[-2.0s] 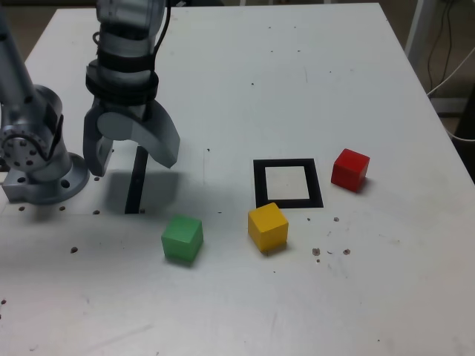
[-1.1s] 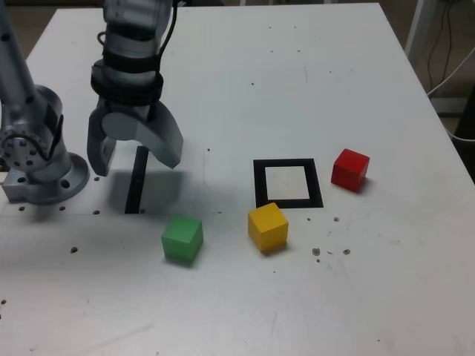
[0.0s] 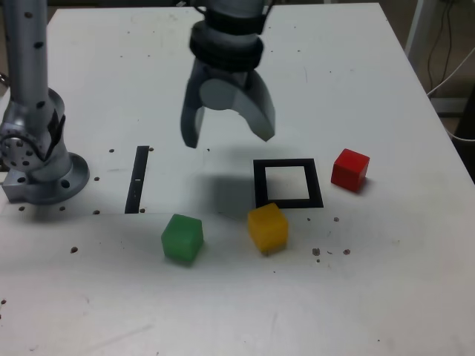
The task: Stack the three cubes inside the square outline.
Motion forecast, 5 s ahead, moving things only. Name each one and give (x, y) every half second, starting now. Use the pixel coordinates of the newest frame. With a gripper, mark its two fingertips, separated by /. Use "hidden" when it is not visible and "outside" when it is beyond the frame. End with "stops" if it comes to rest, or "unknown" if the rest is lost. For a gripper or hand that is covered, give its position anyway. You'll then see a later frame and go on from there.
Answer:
red cube: (350, 170) (350, 170) (350, 170) (350, 170) (350, 170) (350, 170) (350, 170) (350, 170) (346, 169) (342, 157) (316, 142)
gripper: (262, 156)/(197, 139) (312, 150)/(247, 132) (362, 154)/(297, 135) (386, 164)/(321, 145) (389, 175)/(328, 143) (385, 185)/(326, 151) (381, 200)/(329, 168) (352, 185)/(331, 172) (351, 186)/(330, 172) (350, 180)/(329, 167) (328, 159)/(303, 150)

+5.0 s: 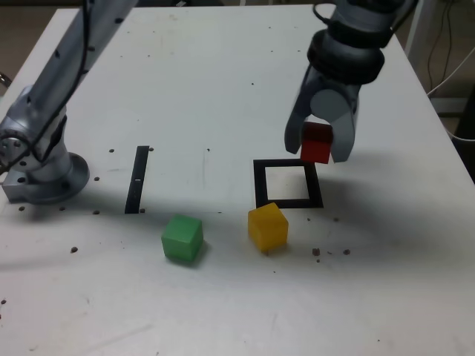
red cube: (316, 142) (296, 145) (280, 164) (286, 170) stops
gripper: (328, 159)/(303, 150) (306, 161)/(281, 155) (291, 179)/(266, 173) (299, 185)/(273, 179) (327, 191)/(267, 178) (323, 168)/(258, 156) (309, 161)/(242, 148) (313, 196)/(243, 176) (315, 216)/(244, 193) (314, 224)/(252, 185) (304, 238)/(252, 187)

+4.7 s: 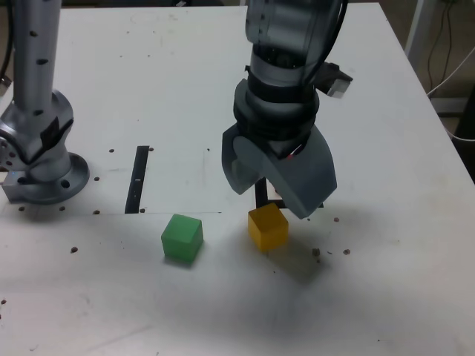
yellow cube: (268, 227) (268, 227) (268, 227) (268, 227) (267, 227) (264, 225) (257, 220) (259, 192) (270, 148) (281, 131) (291, 139)
gripper: (312, 230)/(254, 185) (300, 237)/(250, 185) (295, 244)/(248, 190) (294, 266)/(250, 213) (272, 246)/(250, 222) (269, 242)/(251, 221) (270, 242)/(252, 220) (272, 204)/(251, 184) (291, 162)/(266, 146) (300, 146)/(272, 137) (303, 153)/(276, 147)

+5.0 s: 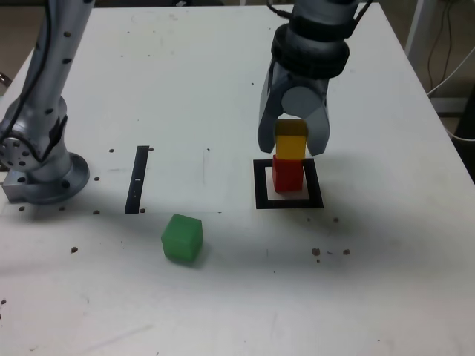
yellow cube: (291, 139) (292, 145) (292, 151) stops
gripper: (303, 153)/(276, 147) (303, 160)/(277, 154) (330, 170)/(275, 157) (332, 171)/(271, 157) (319, 142)/(253, 130) (267, 146)/(201, 132) (244, 168)/(176, 150) (222, 205)/(153, 183) (216, 234)/(144, 209) (219, 253)/(148, 227) (218, 270)/(151, 243)

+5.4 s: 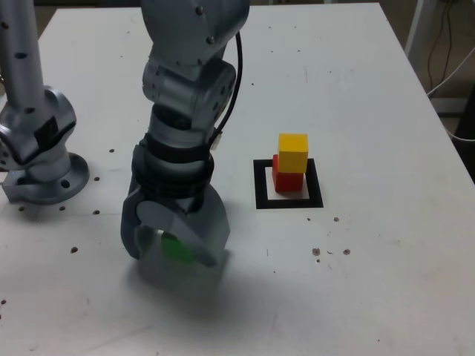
green cube: (183, 237) (178, 237) (170, 237) (182, 214) (215, 165) (260, 130) (291, 115) (298, 113) (297, 122) (296, 127) (296, 131)
gripper: (201, 270)/(152, 250) (180, 262)/(154, 252) (181, 262)/(154, 252) (195, 238)/(168, 228) (231, 190)/(202, 181) (277, 154)/(247, 148) (306, 139)/(277, 136) (311, 140)/(282, 135) (309, 147)/(281, 142) (313, 156)/(281, 150) (335, 157)/(275, 143)

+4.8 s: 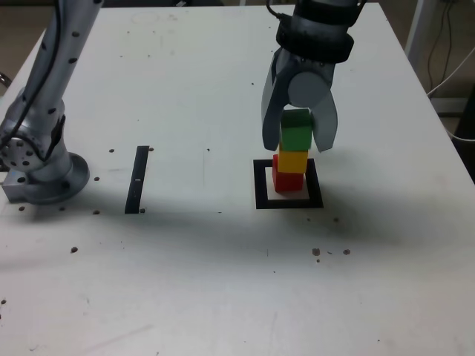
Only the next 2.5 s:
gripper: (335, 157)/(275, 144) (340, 148)/(274, 135) (329, 111)/(257, 102) (258, 119)/(188, 107) (195, 155)/(128, 141) (171, 180)/(107, 167)

